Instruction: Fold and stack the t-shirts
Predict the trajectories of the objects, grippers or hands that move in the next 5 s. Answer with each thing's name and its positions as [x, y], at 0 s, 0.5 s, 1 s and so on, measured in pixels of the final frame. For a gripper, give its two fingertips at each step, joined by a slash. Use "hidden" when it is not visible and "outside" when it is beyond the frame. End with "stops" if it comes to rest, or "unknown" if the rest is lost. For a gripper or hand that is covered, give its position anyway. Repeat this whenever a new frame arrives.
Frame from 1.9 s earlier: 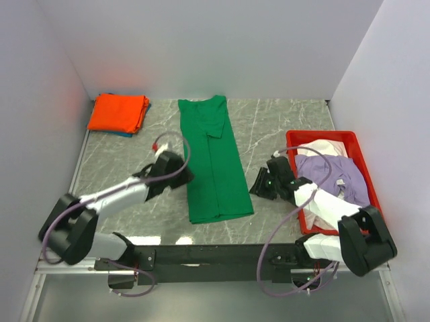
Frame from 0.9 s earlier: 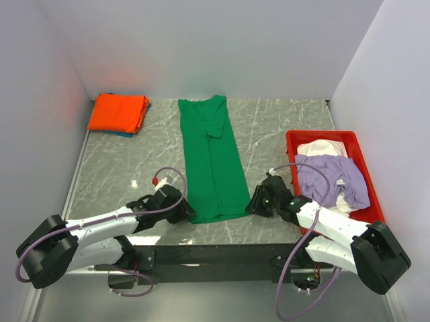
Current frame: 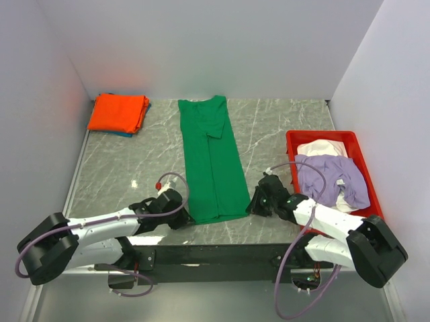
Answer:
green t-shirt: [214, 161] [212, 166] [212, 163] [211, 154] [211, 149] [212, 147] stops
robot's left gripper: [193, 221]/[193, 221] [180, 227]/[180, 227] [191, 202]/[191, 202] [187, 170]/[187, 170] [188, 156]/[188, 156] [190, 150]/[190, 150] [188, 146]/[188, 146] [184, 144]/[191, 139] [196, 142]/[196, 142] [202, 143]/[202, 143] [197, 142]/[197, 142]
robot's right gripper: [247, 211]/[247, 211] [238, 227]/[238, 227] [232, 206]/[232, 206] [231, 178]/[231, 178] [231, 158]/[231, 158] [233, 155]/[233, 155] [234, 148]/[234, 148] [235, 144]/[239, 146] [226, 143]/[235, 145] [212, 144]/[220, 145] [216, 144]/[224, 145]

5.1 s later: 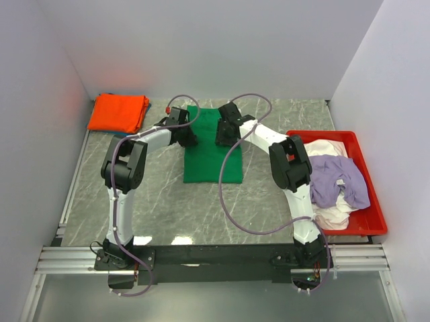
green t-shirt: [212, 145] [212, 145] [212, 145] [212, 145] [212, 145] [212, 145] [212, 145] [212, 148] [212, 156] [212, 170] [213, 169]
robot's left gripper: [196, 142]/[196, 142] [194, 133]/[195, 133] [192, 143]/[192, 143] [188, 138]/[189, 137] [179, 174]/[182, 172] [180, 179]/[184, 176] [183, 182]/[189, 178] [189, 179]/[189, 179] [187, 187]/[187, 187] [185, 205]/[185, 205] [184, 201]/[184, 201]
robot's right gripper: [218, 144]/[225, 145] [230, 135]/[238, 137] [232, 143]/[239, 145] [235, 140]/[242, 142] [243, 172]/[250, 175] [239, 183]/[245, 187] [239, 180]/[243, 183] [239, 181]/[239, 181] [244, 185]/[244, 185] [245, 205]/[245, 205] [249, 199]/[249, 199]

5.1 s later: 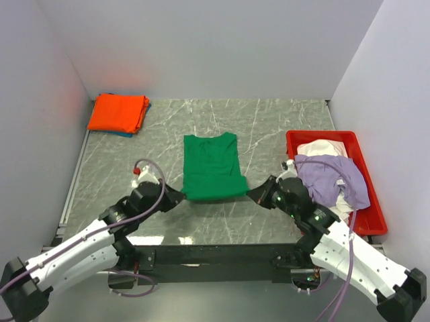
green t-shirt: [213, 168] [211, 160] [210, 151] [210, 149] [210, 149] [210, 149] [210, 149] [202, 145] [178, 135] [153, 122] [133, 107]
robot's left gripper: [184, 195]/[184, 195] [182, 160]/[182, 160] [185, 132]/[185, 132] [178, 132]/[188, 124] [178, 143]/[188, 136] [179, 149]/[191, 142] [181, 148]/[191, 143] [187, 143]/[187, 143] [154, 127]/[154, 127] [135, 108]/[135, 108] [125, 90]/[125, 90]
robot's right gripper: [248, 193]/[248, 193] [244, 160]/[244, 160] [240, 132]/[240, 132] [238, 126]/[244, 130] [228, 141]/[236, 144] [225, 153]/[232, 155] [231, 153]/[238, 155] [235, 156]/[242, 158] [234, 169]/[241, 170] stops

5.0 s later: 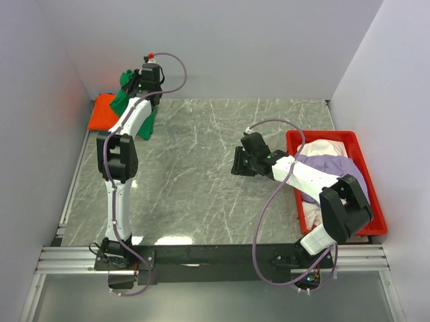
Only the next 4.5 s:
green t-shirt: [133, 107] [131, 102] [124, 93] [124, 95] [123, 100] [116, 109] stops
robot's left gripper: [125, 89]/[125, 89] [125, 83]/[125, 83] [120, 73]/[120, 73] [122, 75]/[122, 75] [117, 78]/[117, 78] [86, 96]/[107, 96] [93, 96]/[114, 89] [124, 118]/[143, 107] [174, 155]/[195, 152] [174, 169]/[195, 168]
robot's right gripper: [232, 172]/[239, 173] [231, 169]/[237, 170] [231, 170]/[237, 170] [231, 170]/[237, 170] [230, 171]/[236, 171] [229, 171]/[235, 172] [229, 169]/[235, 169] [233, 161]/[239, 161] [246, 162]/[253, 163] [253, 168]/[259, 169]

